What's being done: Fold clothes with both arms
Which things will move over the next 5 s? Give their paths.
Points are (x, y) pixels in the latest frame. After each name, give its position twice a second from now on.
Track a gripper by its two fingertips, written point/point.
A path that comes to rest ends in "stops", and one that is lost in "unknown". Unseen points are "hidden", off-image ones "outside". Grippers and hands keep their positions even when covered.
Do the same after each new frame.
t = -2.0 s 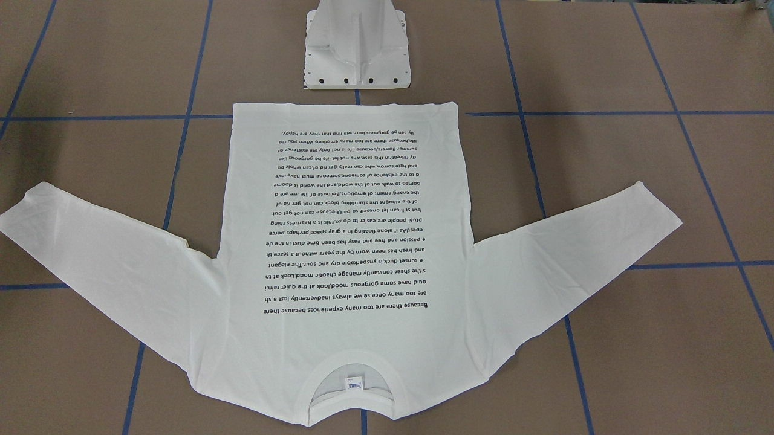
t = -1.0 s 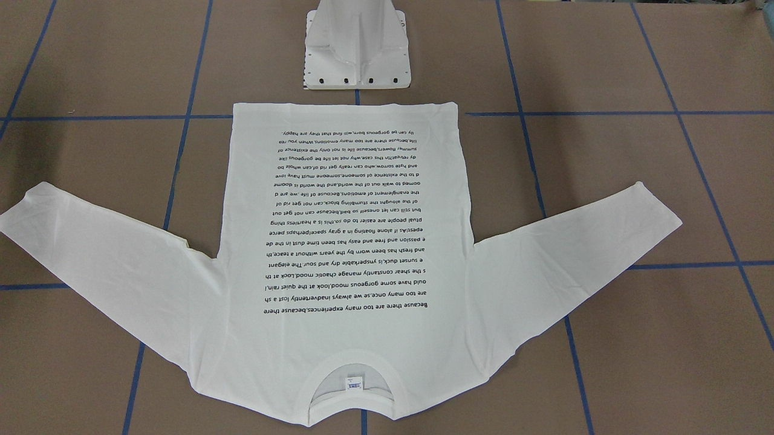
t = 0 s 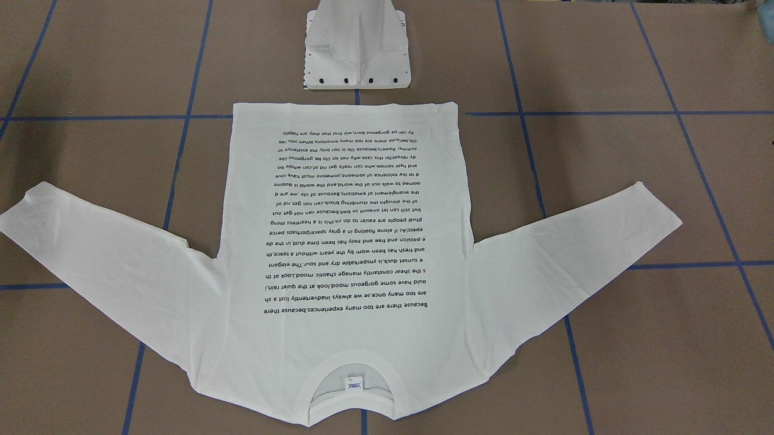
robot's right gripper: outside outside (24, 211)/outside (42, 210)/(10, 205) (29, 206)/(1, 196) (33, 214)/(12, 205) (35, 215)/(16, 206) (33, 206)/(13, 196) (38, 201)/(18, 191) (43, 198)/(27, 191) (36, 189)/(36, 188)

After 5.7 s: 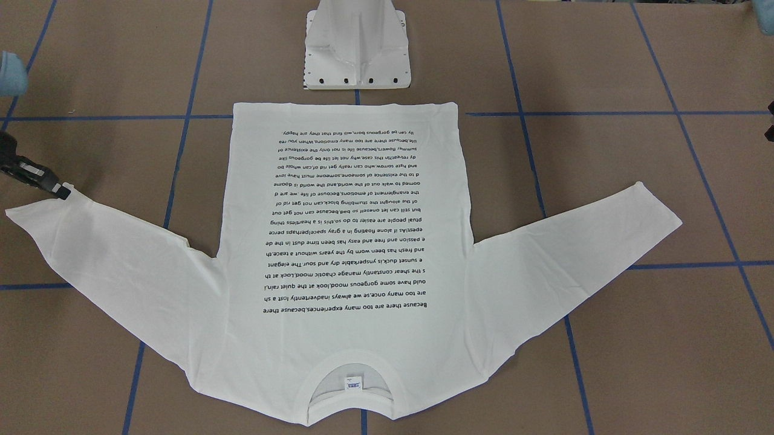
white long-sleeve printed shirt: (345, 263) (354, 266) (362, 265) (369, 265) (374, 265) stops
robot's left gripper: outside/(769, 140) outside/(770, 138) outside/(770, 138) outside/(770, 138) outside/(770, 138) outside/(770, 138) outside/(770, 138) outside/(769, 138) outside/(768, 140) outside/(748, 164) (725, 196)/(691, 195)
robot's right gripper: (67, 196)/(67, 196) (160, 234)/(159, 234) (317, 255)/(317, 255) (418, 252)/(418, 252) (439, 233)/(439, 233) (453, 222)/(453, 222) (460, 219)/(459, 219) (467, 221)/(458, 221) (489, 220)/(450, 219) (421, 235)/(376, 226) (286, 235)/(248, 221)

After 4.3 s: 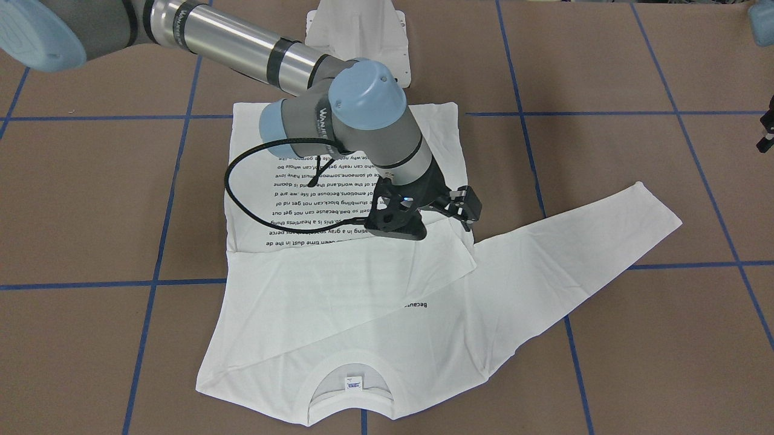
robot's left gripper: outside/(762, 150) (757, 184)/(717, 182) (700, 214)/(670, 214) (686, 225)/(662, 225) (689, 219)/(666, 219) (689, 218)/(666, 219) (685, 218)/(663, 219) (681, 218)/(663, 219) stops
robot's right gripper: (468, 227)/(426, 223) (346, 237)/(304, 224) (249, 236)/(212, 221) (227, 237)/(192, 221) (225, 237)/(190, 221) (224, 237)/(189, 220) stops

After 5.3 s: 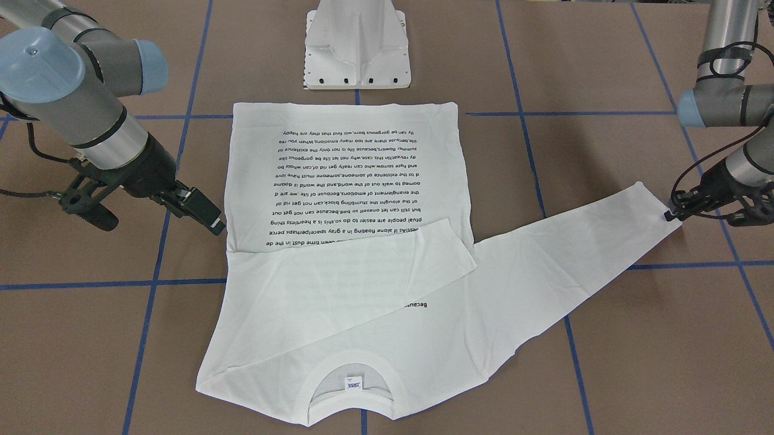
white long-sleeve printed shirt: (375, 265) (375, 265) (375, 265) (370, 265) (362, 266) (353, 265) (347, 265) stops
robot's left gripper: (678, 218)/(666, 219) (674, 218)/(669, 218) (662, 218)/(662, 218) (585, 203)/(585, 203) (437, 184)/(437, 184) (319, 201)/(318, 202) (260, 203)/(260, 203) (249, 211)/(248, 211) (236, 223)/(235, 223) (228, 228)/(228, 229) (225, 237)/(220, 238)
robot's right gripper: (221, 231)/(186, 215) (218, 228)/(183, 212) (213, 226)/(179, 210) (188, 216)/(153, 203) (127, 211)/(89, 202) (105, 208)/(66, 200) (84, 207)/(44, 200) (78, 207)/(38, 200) stops

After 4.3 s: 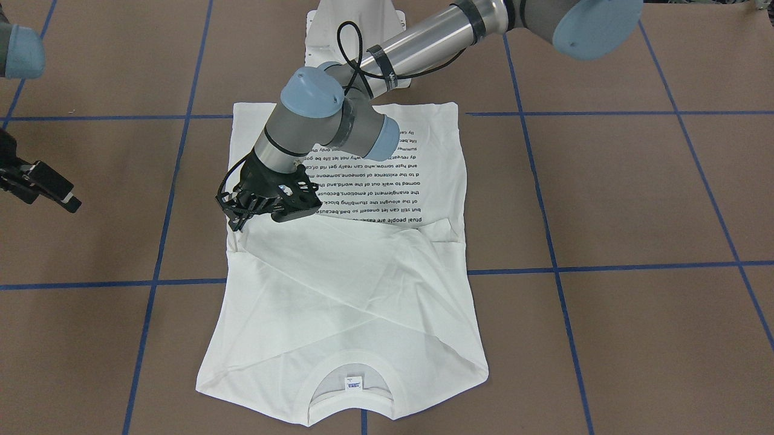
robot's left gripper: (233, 227)/(233, 228) (224, 234)/(223, 234) (229, 234)/(210, 238) (230, 215)/(203, 219) (299, 179)/(275, 180) (331, 170)/(308, 170) (332, 170)/(308, 170) (333, 171)/(309, 171) (336, 175)/(313, 174) stops
robot's right gripper: (76, 208)/(36, 201) (76, 209)/(36, 201) (76, 209)/(36, 201) (94, 201)/(55, 193) (186, 170)/(153, 157) (237, 131)/(211, 114) (239, 117)/(216, 99) (245, 113)/(224, 97) (247, 113)/(227, 99) (247, 112)/(230, 99) (241, 104)/(241, 103)

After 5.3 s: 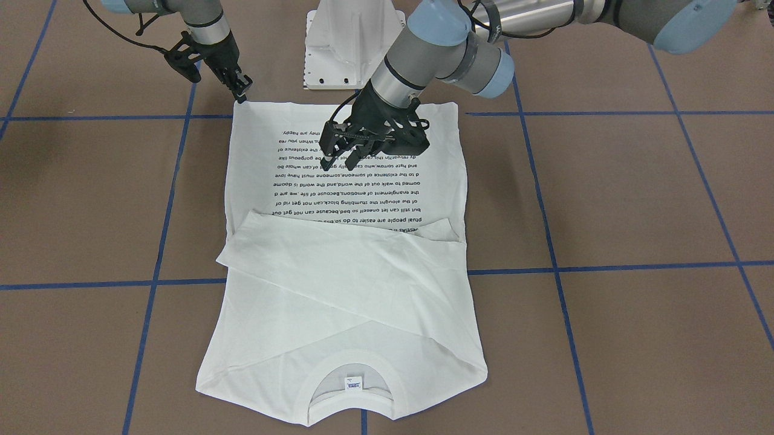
white long-sleeve printed shirt: (346, 263) (346, 263) (346, 263) (346, 263) (346, 263) (346, 263) (346, 263) (346, 263) (346, 263) (348, 247) (351, 232)
robot's left gripper: (346, 168)/(324, 168) (398, 131)/(378, 133) (450, 116)/(432, 121) (455, 103)/(439, 110) (455, 97)/(440, 104) (454, 99)/(440, 106) (457, 106)/(443, 113) (456, 109)/(446, 114) (447, 108)/(446, 108) (440, 89)/(439, 89) (442, 64)/(442, 64)
robot's right gripper: (242, 101)/(242, 101) (245, 98)/(244, 98) (243, 100)/(242, 100) (243, 100)/(242, 100) (242, 101)/(241, 100) (241, 101)/(241, 100) (241, 101)/(241, 100) (241, 100)/(241, 100) (241, 100)/(241, 100) (239, 90)/(239, 89) (241, 82)/(241, 82)

